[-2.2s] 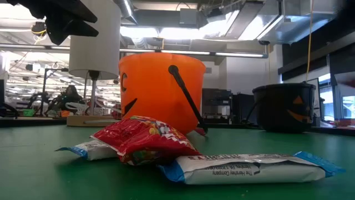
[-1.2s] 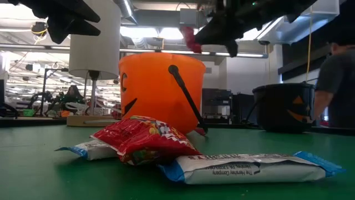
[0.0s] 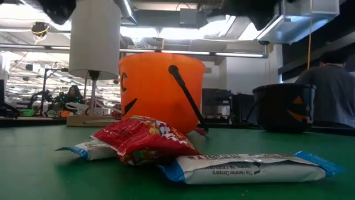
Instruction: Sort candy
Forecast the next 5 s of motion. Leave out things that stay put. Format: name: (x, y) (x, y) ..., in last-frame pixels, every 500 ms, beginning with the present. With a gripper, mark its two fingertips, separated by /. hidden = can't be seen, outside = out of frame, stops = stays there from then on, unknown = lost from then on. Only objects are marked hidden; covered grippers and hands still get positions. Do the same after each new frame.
white and blue Hershey's bar: (250, 168) (250, 168) (250, 168) (250, 168) (250, 168) (256, 147) (262, 126) (268, 80) (264, 38) (251, 52) (271, 74)
red Skittles bag: (146, 141) (146, 141) (146, 141) (146, 141) (146, 141) (149, 140) (153, 139) stops
robot's left gripper: outside outside (82, 15)/outside (94, 14)/outside (94, 10)/outside (98, 11)/outside (99, 12)/outside (99, 12)/outside (102, 14)/outside stops
robot's right gripper: outside/(218, 10) (255, 69)/(243, 79) (332, 132)/(297, 139) (297, 125)/(268, 128) (304, 187)/(239, 156) (302, 198)/(265, 176) (304, 161)/(281, 154) (295, 86)/(280, 88) (278, 34)/(274, 36) (252, 57)/(255, 55) (283, 70)/(286, 67)

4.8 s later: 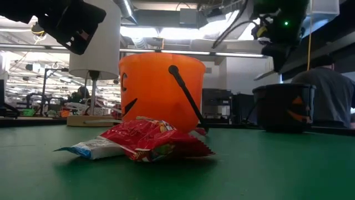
white and blue Hershey's bar: (267, 74) (277, 75) hidden hidden hidden hidden hidden hidden hidden hidden hidden
red Skittles bag: (155, 141) (155, 141) (155, 141) (155, 141) (155, 141) (155, 141) (158, 128) (162, 65) (165, 7) hidden hidden
robot's left gripper: (102, 15)/outside (102, 16)/outside (103, 16)/outside (105, 18)/outside (106, 18)/outside (107, 19)/outside (107, 19)/outside (106, 22)/outside (106, 24)/outside (106, 24)/outside (92, 19)/outside
robot's right gripper: (274, 70)/(277, 68) (286, 71)/(288, 67) (285, 74)/(291, 67) (234, 22)/(236, 30) outside (158, 90)/(152, 93) (163, 132)/(159, 129) (171, 54)/(171, 54) (166, 17)/(166, 17) (167, 48)/(168, 48) (174, 18)/(178, 23)

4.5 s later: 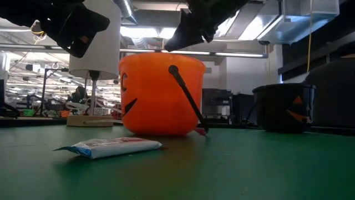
white and blue Hershey's bar: (110, 148) (110, 148) (110, 148) (110, 148) (122, 147) (108, 149) (108, 149) (108, 149) (112, 145) (132, 128) (151, 111)
robot's left gripper: (106, 24)/outside (92, 19)/outside (86, 63)/(25, 68) (94, 140)/(48, 170) (96, 151)/(83, 161) (71, 109)/(71, 109) (66, 24)/(66, 24) (82, 106)/(49, 120) (81, 146)/(51, 164) (88, 145)/(88, 145) (120, 77)/(120, 77)
robot's right gripper: (167, 48)/(168, 48) (174, 18)/(178, 23) outside outside outside outside outside stops

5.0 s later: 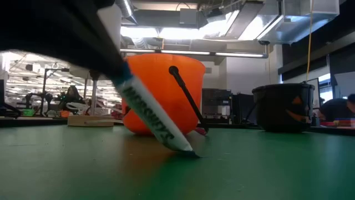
white and blue Hershey's bar: (151, 111) (162, 90) (173, 69) (179, 58) (185, 49) (186, 48) (187, 11) (211, 13) (259, 24) hidden hidden
robot's left gripper: (120, 77)/(120, 77) (150, 12)/(150, 12) (170, 18)/(170, 18) (176, 16)/(176, 16) outside outside outside outside outside outside outside
robot's right gripper: outside (205, 16)/(203, 25) (190, 33)/(194, 45) (179, 39)/(186, 50) (180, 44)/(185, 51) (182, 46)/(183, 49) outside outside (256, 20)/(257, 21) (282, 61)/(286, 61) (252, 20)/(256, 28)

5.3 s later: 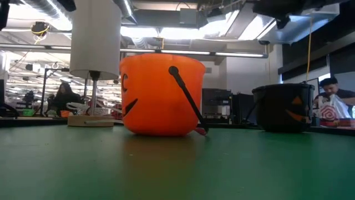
robot's left gripper: outside outside outside outside outside (78, 8)/(77, 7) (82, 16)/(81, 15) stops
robot's right gripper: (253, 2)/(251, 7) (285, 1)/(284, 3) (279, 41)/(278, 42) (279, 47)/(278, 48) (279, 47)/(279, 48) (280, 54)/(279, 55) (282, 62)/(281, 63) (285, 50)/(284, 51) (292, 27)/(292, 27) (288, 33)/(287, 33) (289, 59)/(288, 60)

